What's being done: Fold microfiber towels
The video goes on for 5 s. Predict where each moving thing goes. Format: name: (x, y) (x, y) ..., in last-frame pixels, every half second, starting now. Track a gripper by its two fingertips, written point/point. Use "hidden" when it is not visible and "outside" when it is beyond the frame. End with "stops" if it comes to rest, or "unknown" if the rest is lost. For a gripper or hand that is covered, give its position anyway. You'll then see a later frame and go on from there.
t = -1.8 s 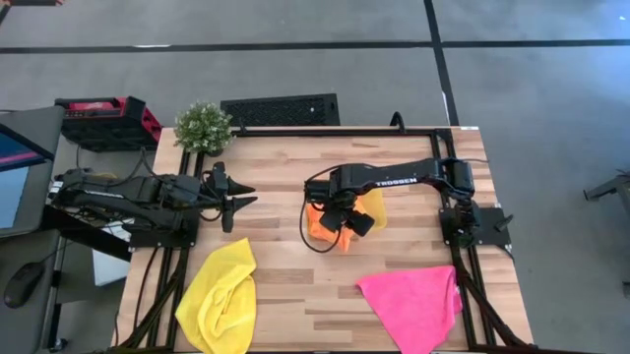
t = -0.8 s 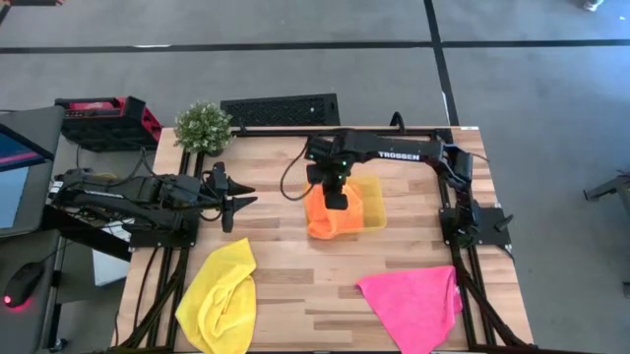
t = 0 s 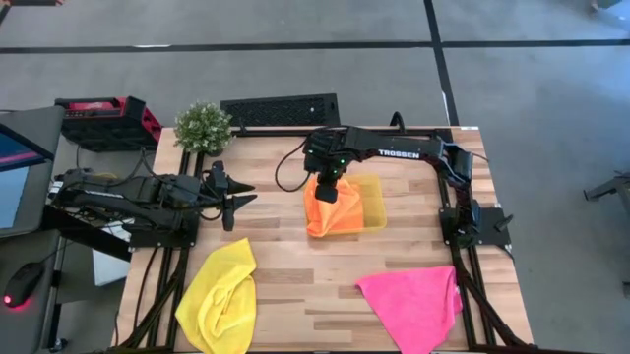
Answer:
robot's right gripper: (321, 185)/(321, 181) (319, 186)/(322, 172) (323, 176)/(327, 162) (342, 192)/(343, 179) (339, 214)/(335, 199) (332, 227)/(328, 212) (334, 216)/(332, 204) (327, 196)/(327, 195) (310, 193)/(310, 191) (311, 195)/(310, 184) (305, 189)/(305, 173)

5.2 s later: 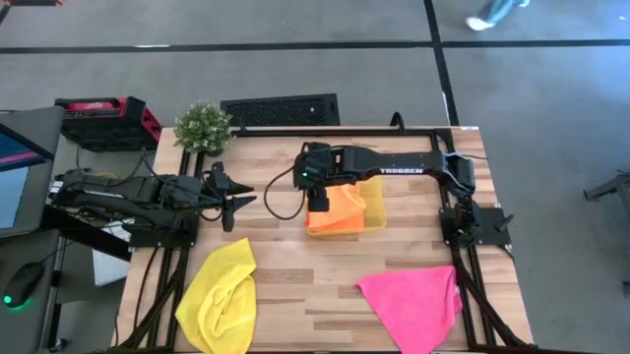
yellow towel: (220, 300) (220, 300) (220, 300) (221, 300) (224, 300) (245, 278) (249, 271) stops
robot's left gripper: (255, 190)/(257, 197) (245, 204)/(246, 211) (234, 242)/(235, 248) (227, 261)/(230, 267) (237, 264)/(240, 270) (267, 236)/(269, 242) (268, 226)/(270, 233) (242, 283)/(245, 290) (238, 320)/(240, 327) stops
robot's right gripper: (307, 187)/(307, 172) (337, 210)/(339, 194) (349, 239)/(350, 222) (354, 239)/(354, 222) (353, 239)/(354, 222) (351, 240)/(351, 222) (350, 240)/(349, 222) (323, 259)/(314, 243) (295, 271)/(287, 258) (281, 275)/(274, 262) (281, 272)/(274, 260)

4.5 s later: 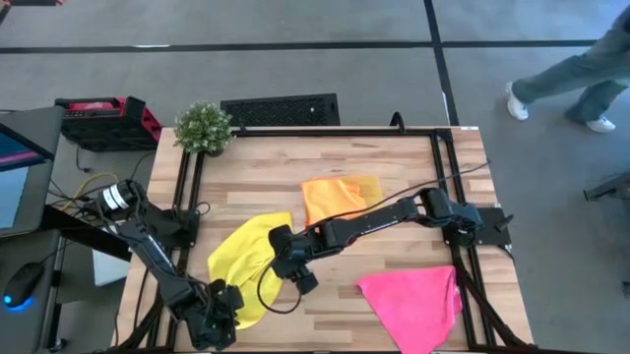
robot's left gripper: (238, 317)/(239, 325) (239, 319)/(240, 326) (236, 324)/(237, 329) (235, 328)/(235, 328) (235, 330)/(235, 330) (236, 333)/(236, 333) (235, 330)/(235, 330) (235, 330)/(235, 330) (235, 331)/(235, 331) (233, 331)/(233, 331) (231, 326)/(231, 326)
robot's right gripper: (281, 275)/(274, 262) (281, 272)/(274, 260) (280, 265)/(274, 254) (285, 267)/(280, 257) (285, 270)/(280, 257) (288, 273)/(281, 260) (285, 275)/(279, 265) (286, 275)/(282, 268) (289, 271)/(289, 271) (290, 276)/(290, 276) (289, 275)/(286, 268)

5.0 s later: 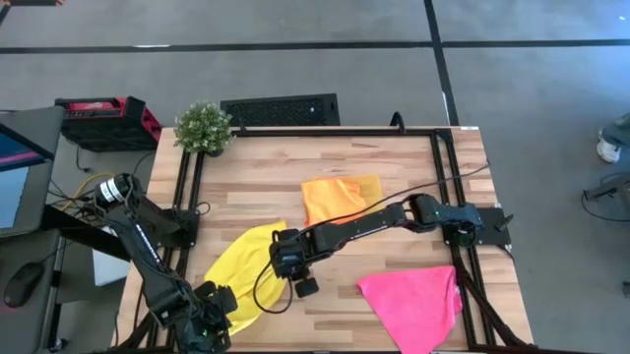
yellow towel: (244, 277) (244, 277) (244, 277) (244, 277) (245, 270) (253, 257) (258, 252) stops
robot's left gripper: (231, 326)/(231, 326) (231, 326)/(231, 326) (231, 326)/(231, 326) (230, 327)/(230, 327) (227, 311)/(227, 311) (232, 273)/(232, 273) (238, 242)/(238, 242) (209, 237)/(209, 237) (212, 226)/(212, 226) (221, 204)/(221, 204) (220, 205)/(220, 205)
robot's right gripper: (289, 275)/(286, 268) (287, 276)/(282, 265) (288, 280)/(284, 270) (288, 277)/(286, 272) (288, 269)/(288, 269) (289, 259)/(289, 259) (296, 245)/(296, 245) (310, 241)/(310, 240) (297, 223)/(297, 223) (279, 200)/(280, 199) (282, 221)/(282, 221)

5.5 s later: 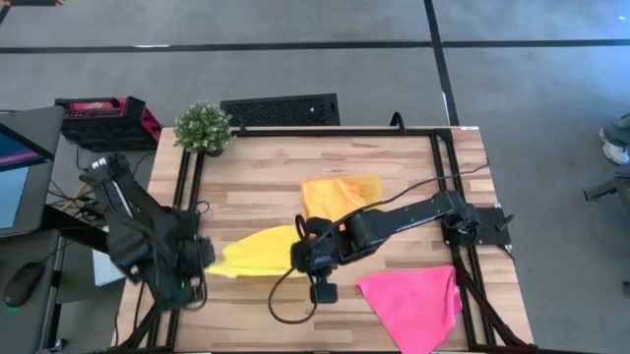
robot's left gripper: (208, 266)/(208, 266) (212, 310)/(212, 310) (215, 302)/(215, 302) (216, 277)/(216, 277) (218, 270)/(218, 270) (215, 259)/(220, 266) (234, 283)/(235, 294) (240, 276)/(241, 286) (242, 254)/(243, 264) (237, 266)/(238, 276) (234, 297)/(235, 308)
robot's right gripper: (305, 268)/(305, 268) (310, 290)/(310, 289) (312, 277)/(312, 277) (303, 244)/(303, 244) (303, 245)/(303, 242) (301, 247)/(302, 231) (305, 258)/(306, 241) (305, 258)/(306, 241) (305, 258)/(306, 241) (307, 259)/(307, 241) (302, 268)/(301, 248)

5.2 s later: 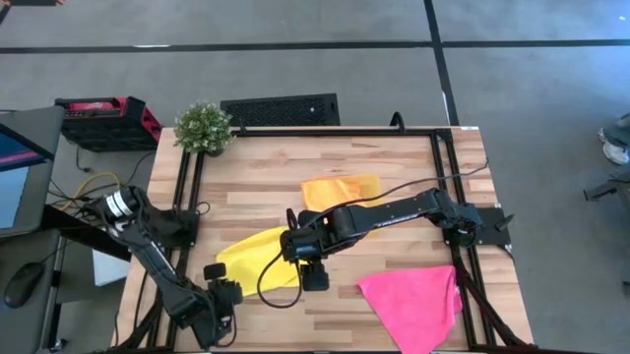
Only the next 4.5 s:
yellow towel: (264, 264) (264, 264) (266, 262) (276, 259) (281, 258) stops
robot's left gripper: (233, 291)/(234, 301) (227, 288)/(228, 294) (235, 277)/(235, 277) (270, 262)/(270, 262) (297, 253)/(297, 253) (301, 256)/(300, 258) (298, 253)/(294, 261) (247, 262)/(247, 271) (258, 261)/(262, 269) (261, 257)/(265, 265)
robot's right gripper: (303, 268)/(301, 249) (303, 268)/(302, 249) (312, 262)/(312, 243) (319, 253)/(320, 233) (327, 249)/(329, 229) stops

